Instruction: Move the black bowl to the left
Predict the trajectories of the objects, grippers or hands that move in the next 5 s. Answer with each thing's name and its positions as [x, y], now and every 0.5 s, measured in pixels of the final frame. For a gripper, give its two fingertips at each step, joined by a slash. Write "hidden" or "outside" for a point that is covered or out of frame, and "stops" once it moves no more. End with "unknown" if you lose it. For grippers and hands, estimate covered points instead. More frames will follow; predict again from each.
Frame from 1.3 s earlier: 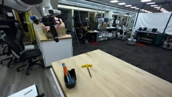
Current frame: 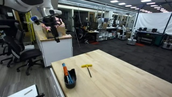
black bowl holding tools: [70, 79] [70, 79] [70, 79] [70, 79] [70, 79] [70, 79] [70, 79] [70, 79] [70, 79] [71, 78] [72, 76]
gripper: [59, 42]/[57, 41] [66, 51]/[63, 48] [68, 65]/[64, 60] [70, 73]/[67, 66] [69, 80]/[66, 72] [69, 79]/[67, 72] [69, 85]/[68, 76] [71, 88]/[70, 79] [72, 88]/[72, 84] [72, 86]/[72, 85] [72, 84]/[72, 83]

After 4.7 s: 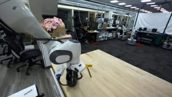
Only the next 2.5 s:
black bowl holding tools: [72, 78] [73, 75] [71, 68] [70, 64] [69, 63] [70, 63]
gripper: [72, 85]/[72, 85] [73, 82]/[73, 81] [72, 73]/[72, 73] [70, 70]/[70, 70] [71, 68]/[70, 67] [72, 69]/[70, 66]

